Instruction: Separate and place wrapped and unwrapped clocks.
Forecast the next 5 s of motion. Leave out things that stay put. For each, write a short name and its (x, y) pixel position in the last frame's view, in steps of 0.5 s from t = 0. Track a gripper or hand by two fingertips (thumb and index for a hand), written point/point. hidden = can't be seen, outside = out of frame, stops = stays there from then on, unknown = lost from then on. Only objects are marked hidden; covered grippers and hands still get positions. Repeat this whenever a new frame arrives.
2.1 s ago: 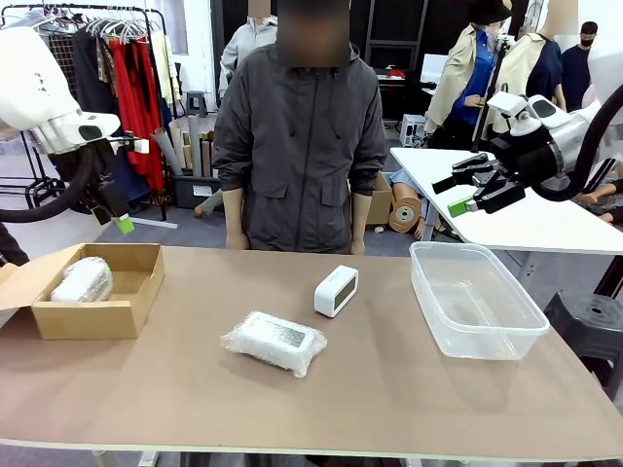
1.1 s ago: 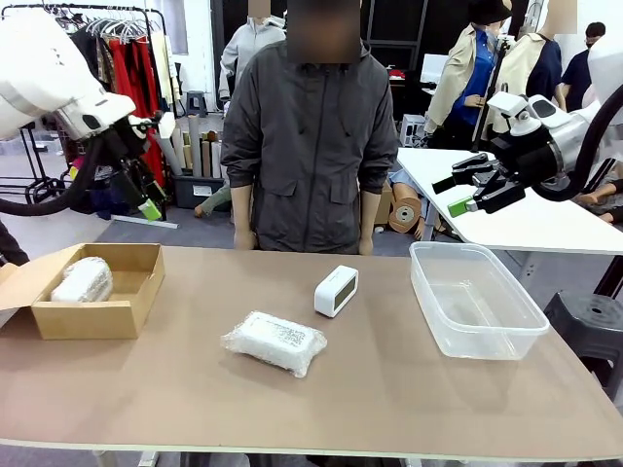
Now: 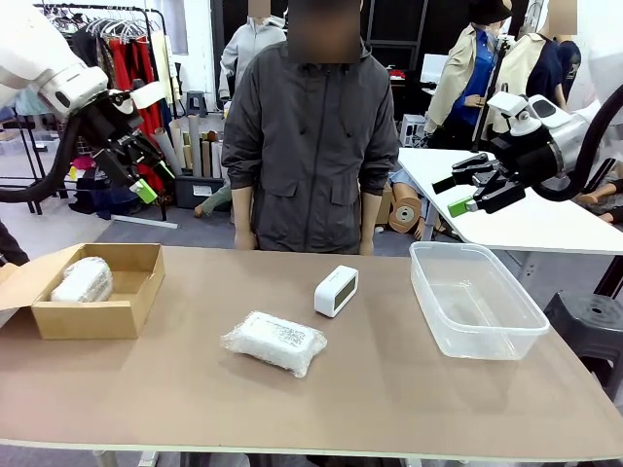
hand on the left: (254, 252)/(248, 263) (255, 252)/(248, 263) (255, 252)/(248, 263) (250, 254)/(244, 263) (241, 255)/(235, 265) (235, 255)/(229, 266) (232, 256)/(226, 266) (236, 256)/(230, 266) (240, 255)/(235, 265) stops
hand on the right: (361, 259)/(365, 270) (362, 259)/(366, 270) (362, 259)/(366, 270) (357, 259)/(361, 270) (367, 251)/(372, 257) (361, 242)/(368, 251) (342, 233)/(351, 251) (338, 231)/(348, 251) stops
robot's left gripper: (152, 199)/(170, 181) (159, 203)/(181, 183) (170, 191)/(191, 172) (176, 186)/(193, 168) stops

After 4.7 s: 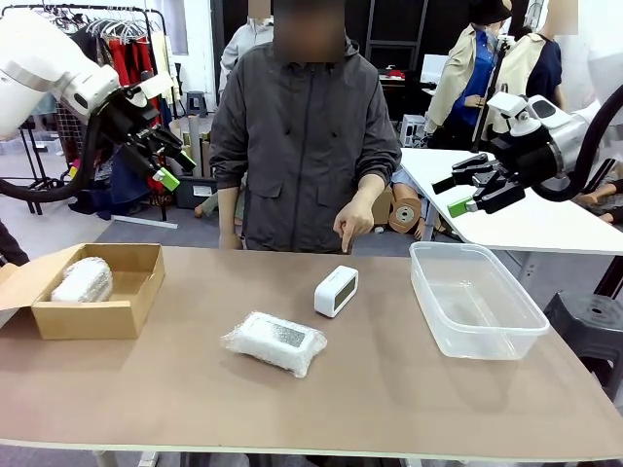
hand on the left: (239, 253)/(234, 264) (240, 253)/(234, 263) (240, 252)/(235, 263) (243, 252)/(237, 263) (246, 251)/(240, 262) (248, 250)/(242, 261) stops
hand on the right: (337, 232)/(345, 252) (335, 234)/(342, 253) (333, 236)/(340, 254) (336, 236)/(343, 253) (338, 233)/(344, 250) (339, 231)/(347, 247) (341, 228)/(348, 245) (341, 225)/(348, 244) (341, 225)/(348, 243) (341, 225)/(348, 243) (353, 226)/(360, 242)
robot's right gripper: (435, 191)/(449, 211) (429, 194)/(444, 214) (390, 223)/(393, 243) (382, 233)/(370, 252) (385, 233)/(370, 253) (385, 233)/(370, 253) (378, 233)/(353, 248) (375, 238)/(340, 243) (373, 254)/(337, 257) (373, 251)/(336, 254) (370, 267)/(331, 262)

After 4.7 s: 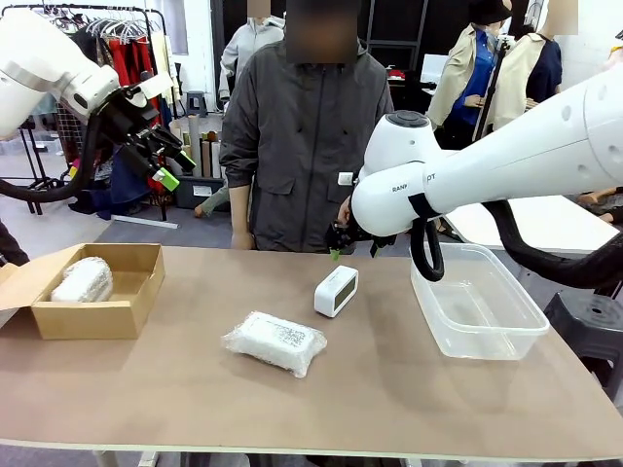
hand on the left: (251, 250)/(245, 261) (252, 249)/(246, 259) (253, 248)/(247, 257) (253, 247)/(247, 257) (252, 248)/(246, 257) (250, 249)/(244, 258) (250, 250)/(244, 259) (250, 249)/(244, 258) (250, 235)/(245, 244) (255, 201)/(257, 210) outside
hand on the right: (341, 225)/(348, 243) (362, 226)/(369, 241) (383, 228)/(390, 239) (391, 229)/(399, 238) (392, 229)/(400, 237) (393, 228)/(400, 236) (393, 228)/(400, 236) (392, 228)/(400, 235) outside outside outside
robot's right gripper: (372, 256)/(335, 257) (366, 274)/(328, 265) (359, 280)/(325, 265) (360, 282)/(327, 267) (362, 286)/(331, 271) (361, 296)/(330, 281) (360, 298)/(329, 283) (356, 299)/(331, 287) (351, 299)/(335, 291) (353, 299)/(336, 292) (358, 295)/(340, 290)

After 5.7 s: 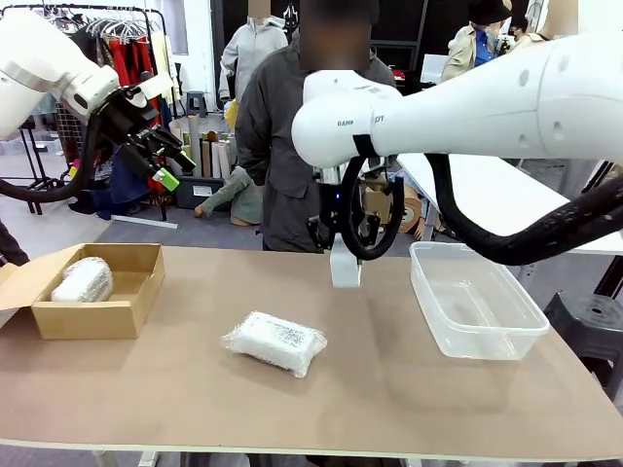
white unwrapped digital clock: (346, 259) (356, 225) (364, 212) (363, 212) (362, 214) (362, 215) (393, 213) (445, 208) (482, 212) (504, 222) (513, 227)
robot's right gripper: (360, 262)/(337, 263) (365, 226)/(342, 231) (371, 210)/(348, 213) (369, 213)/(347, 217) (369, 213)/(347, 217) (370, 216)/(348, 220) (398, 218)/(379, 225) (452, 204)/(434, 210) (494, 217)/(475, 223) (516, 223)/(496, 228) (515, 226)/(495, 231)

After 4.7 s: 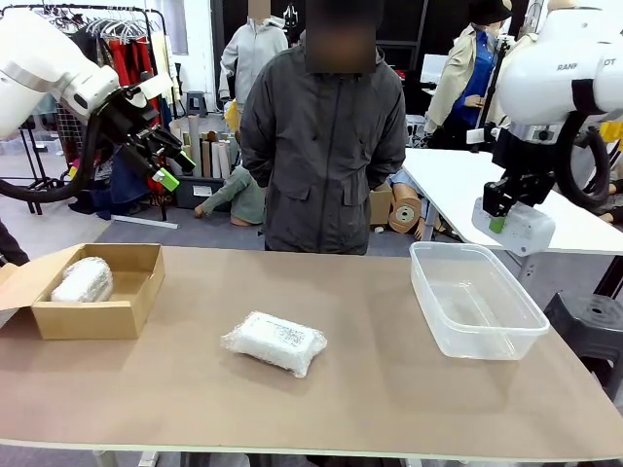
white unwrapped digital clock: (513, 226) (512, 227) (511, 233) (510, 244) (503, 256) (492, 269) (484, 281) (481, 292) (479, 303) (476, 307) (474, 311)
robot's right gripper: (516, 224)/(496, 229) (515, 226)/(495, 231) (514, 228)/(495, 233) (514, 245)/(495, 249) (508, 257)/(489, 260) (494, 267)/(475, 269) (487, 278)/(468, 278) (484, 289)/(464, 288) (484, 301)/(464, 300) (482, 308)/(463, 307) (479, 312)/(460, 311)

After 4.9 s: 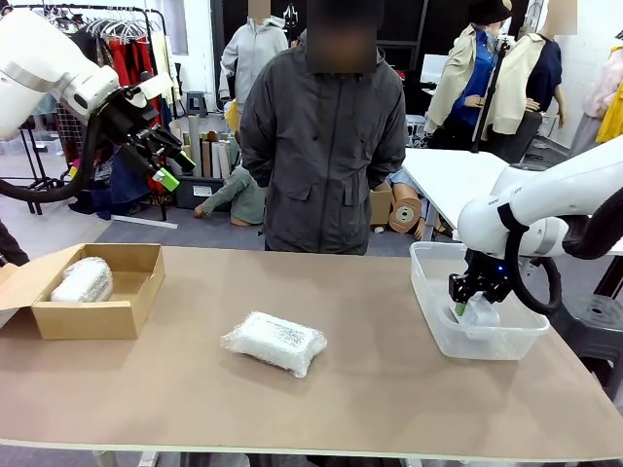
robot's right gripper: (479, 312)/(460, 311) (484, 312)/(457, 311) (490, 310)/(453, 309) (494, 301)/(456, 301) (494, 290)/(455, 291) (493, 276)/(454, 279) (492, 275)/(454, 278) (488, 276)/(452, 280) (453, 260)/(427, 272) (429, 246)/(419, 259) (422, 218)/(426, 230)

